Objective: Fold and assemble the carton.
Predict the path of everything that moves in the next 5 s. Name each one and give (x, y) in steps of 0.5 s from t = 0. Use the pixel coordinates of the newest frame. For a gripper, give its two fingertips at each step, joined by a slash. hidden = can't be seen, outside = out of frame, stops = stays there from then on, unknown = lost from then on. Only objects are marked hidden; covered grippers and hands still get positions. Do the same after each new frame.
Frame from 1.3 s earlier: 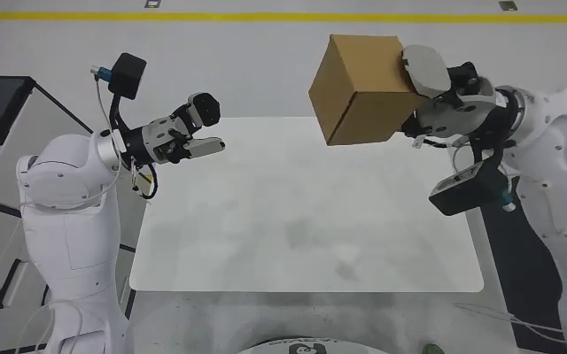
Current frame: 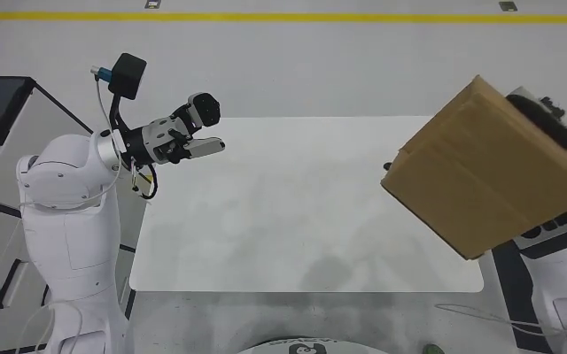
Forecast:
brown cardboard carton: (483, 165) (410, 133) (406, 140) (372, 129) (338, 126) (313, 153) (307, 168) (304, 183) (306, 189) (307, 193) (310, 197)
robot's right gripper: (437, 188)/(557, 111) (392, 164)/(469, 78) (390, 168)/(464, 83) (354, 153)/(383, 94) (331, 148)/(355, 101) (310, 175)/(326, 140) (304, 189)/(319, 160) (302, 194)/(317, 168) (305, 204)/(320, 178) (307, 208)/(321, 182) (308, 213)/(321, 186)

